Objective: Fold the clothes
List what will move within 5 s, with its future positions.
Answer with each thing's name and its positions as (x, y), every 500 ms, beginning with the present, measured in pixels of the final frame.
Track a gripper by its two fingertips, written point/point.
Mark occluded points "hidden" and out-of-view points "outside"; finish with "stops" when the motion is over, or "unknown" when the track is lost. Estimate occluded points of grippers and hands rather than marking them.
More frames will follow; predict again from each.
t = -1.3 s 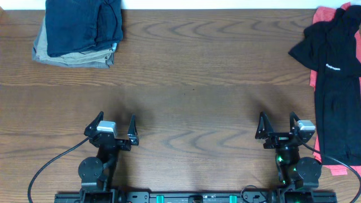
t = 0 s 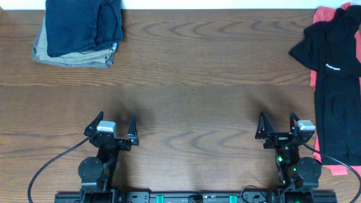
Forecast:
robot's right gripper: (263, 112)/(290, 113) (263, 112)/(290, 113) (263, 112)/(290, 113) (263, 112)/(290, 113) (263, 112)/(290, 113) (263, 112)/(290, 113) (263, 112)/(290, 113) (263, 112)/(290, 113) (263, 112)/(290, 113) (257, 114)/(272, 115) (248, 121)/(260, 113)

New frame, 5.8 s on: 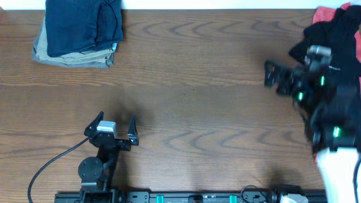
black t-shirt with white logo: (337, 85) (337, 85) (337, 85) (337, 85) (337, 85) (337, 84) (334, 79) (316, 73) (219, 85) (180, 89) (180, 89)
robot's right gripper: (269, 60)/(297, 66) (323, 34)/(348, 47) (337, 58)/(359, 73) (335, 66)/(351, 77) (339, 70)/(345, 74) (346, 70)/(346, 70) (351, 44)/(351, 44) (289, 36)/(289, 36) (165, 68)/(168, 66) (180, 72)/(205, 67) (211, 83)/(236, 81)

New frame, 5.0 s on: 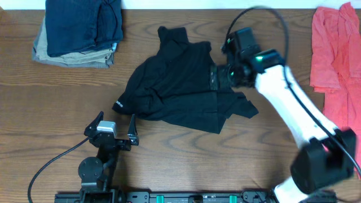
black t-shirt with white logo: (180, 89) (180, 89) (180, 89) (180, 89) (180, 89) (180, 87) (190, 89) (207, 102) (211, 106) stops
robot's left gripper: (104, 110)/(134, 114) (104, 110)/(134, 114) (104, 110)/(134, 114) (104, 110)/(134, 114) (104, 110)/(134, 114) (104, 110)/(134, 114) (104, 110)/(134, 114) (106, 110)/(136, 115) (134, 117)/(155, 126) (129, 128)/(153, 131) (130, 136)/(152, 128)
robot's right gripper: (211, 83)/(236, 81) (206, 106)/(221, 105) (208, 111)/(221, 111) (208, 113)/(216, 113) (212, 111)/(212, 111) (224, 110)/(224, 110) (258, 122)/(258, 122) (291, 140)/(291, 140) (292, 136)/(292, 136) (288, 128)/(288, 128) (279, 119)/(279, 119)

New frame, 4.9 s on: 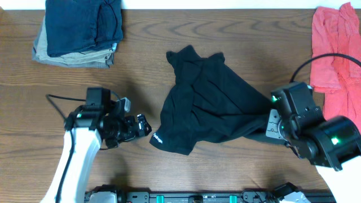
black t-shirt with white logo: (210, 106) (210, 106) (210, 106) (210, 106) (208, 107) (198, 112) (188, 117) (190, 124) (213, 108) (211, 95) (210, 92)
robot's left gripper: (128, 133)/(151, 127) (139, 137)/(162, 134) (137, 134)/(158, 133) (147, 135)/(166, 136) (157, 135)/(158, 135) (152, 131)/(153, 131) (114, 125)/(115, 125) (55, 118)/(56, 118) (107, 28)/(108, 28) (119, 16)/(145, 12) (117, 52)/(146, 51)
robot's right gripper: (280, 120)/(280, 120) (276, 116)/(276, 116) (276, 116)/(276, 116) (276, 117)/(276, 117) (277, 118)/(277, 118) (275, 113)/(275, 113) (287, 101)/(287, 101) (338, 98)/(338, 98) (339, 52)/(339, 52) (295, 15)/(325, 28) (285, 52)/(317, 61)

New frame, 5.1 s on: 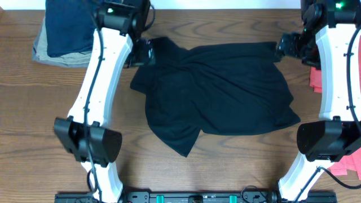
black t-shirt with white logo: (210, 92) (210, 92) (210, 92) (210, 92) (209, 93) (209, 96) (209, 99) (209, 99) (209, 99) (209, 101) (213, 101)
robot's left gripper: (114, 63)/(144, 61) (103, 80)/(138, 73) (145, 138)/(174, 137) (160, 149)/(185, 145) (171, 149)/(174, 148) (152, 158)/(152, 158) (145, 154)/(146, 154) stops
robot's right gripper: (283, 60)/(316, 69) (292, 63)/(328, 76) (283, 88)/(316, 99) (281, 90)/(314, 101) (281, 91)/(314, 101) (283, 94)/(316, 105) (279, 114)/(309, 126) (281, 116)/(297, 126) (275, 122)/(286, 130) (279, 131)/(279, 131) (297, 127)/(298, 127)

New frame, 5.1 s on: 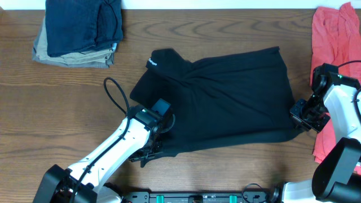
black t-shirt with white logo: (214, 101) (215, 105) (215, 107) (215, 110) (215, 112) (216, 111) (218, 108) (219, 99) stops
robot's left gripper: (145, 154)/(146, 154) (145, 154)/(146, 154) (145, 154)/(146, 154) (145, 154)/(146, 154) (142, 157)/(142, 156) (139, 151)/(140, 151) (137, 131)/(138, 131) (145, 109)/(146, 109) (150, 93)/(151, 92) (147, 89)/(157, 87) (142, 74)/(169, 75)
robot's right gripper: (298, 127)/(299, 128) (290, 124)/(308, 137) (293, 140)/(308, 155) (289, 141)/(299, 152) (296, 152)/(296, 152) (308, 143)/(308, 143) (314, 139)/(314, 139) (319, 120)/(319, 120) (310, 111)/(310, 111) (301, 103)/(315, 116) (292, 100)/(307, 112)

